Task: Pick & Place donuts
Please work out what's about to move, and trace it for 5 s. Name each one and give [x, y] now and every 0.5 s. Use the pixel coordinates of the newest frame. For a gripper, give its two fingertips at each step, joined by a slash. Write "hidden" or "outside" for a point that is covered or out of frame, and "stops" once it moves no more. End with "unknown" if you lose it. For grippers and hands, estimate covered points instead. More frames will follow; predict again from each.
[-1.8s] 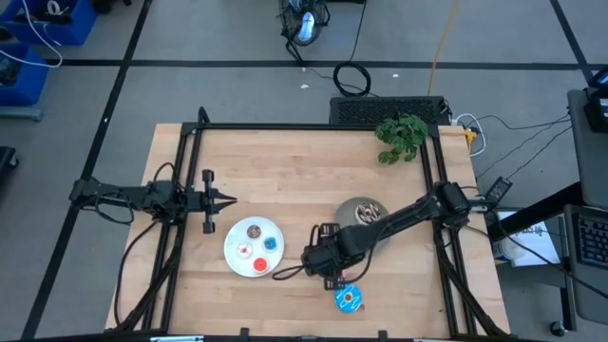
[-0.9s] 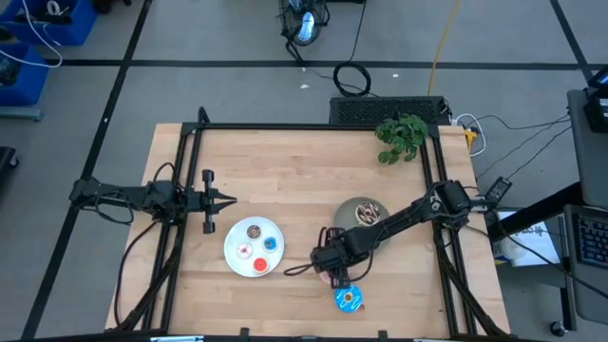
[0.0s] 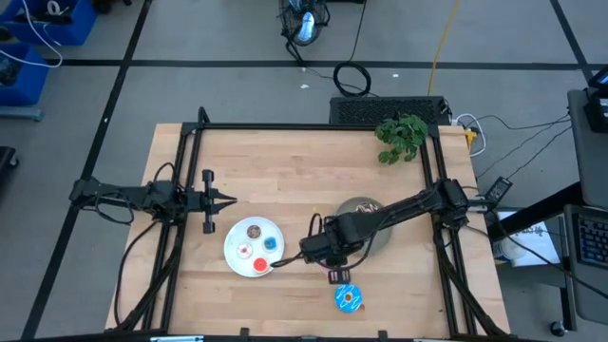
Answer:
pink donut: [334, 265] [340, 248] [345, 230] [348, 225] stops
robot's right gripper: [331, 257]/[331, 254] [349, 243]/[349, 242] [354, 218]/[354, 217] [346, 226]/[346, 225] [345, 231]/[345, 230] [345, 230]/[346, 227] [346, 228]/[350, 218] [346, 229]/[350, 216] [345, 222]/[351, 208] [345, 252]/[347, 237] [350, 257]/[351, 252]

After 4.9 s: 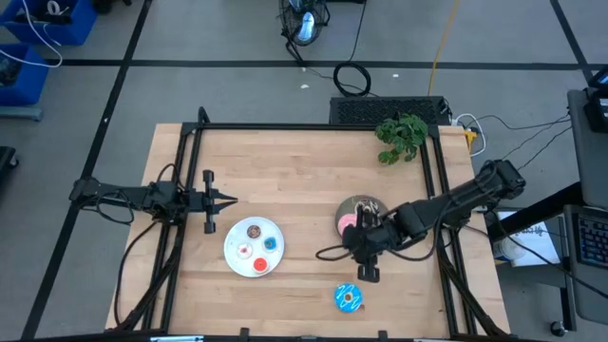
blue donut: [348, 297] [348, 297] [348, 297] [348, 297] [348, 297] [348, 297] [348, 297] [347, 293] [359, 279] [357, 250] [372, 236]
robot's right gripper: [350, 257]/[350, 250] [354, 257]/[354, 256] [336, 268]/[336, 268] [342, 290]/[342, 288] [343, 299]/[342, 280] [346, 296]/[344, 279] [347, 294]/[346, 283] [341, 285]/[341, 283] [362, 270]/[363, 269] [361, 241]/[361, 240] [371, 229]/[371, 228]

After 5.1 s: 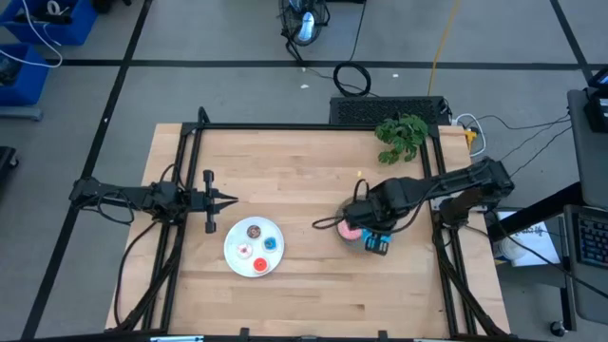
robot's left gripper: [240, 199]/[240, 201] [240, 199]/[240, 201] [240, 199]/[240, 200] [240, 199]/[240, 200] [240, 199]/[240, 200] [240, 199]/[240, 200] [234, 187]/[234, 189] [234, 181]/[234, 181] [239, 189]/[239, 189] stops
robot's right gripper: [377, 225]/[377, 225] [379, 229]/[380, 228] [374, 227]/[375, 226] [374, 229]/[378, 221] [375, 233]/[381, 222] [367, 214]/[371, 202] [374, 189]/[374, 187] [386, 199]/[386, 199] [383, 202]/[383, 202] stops

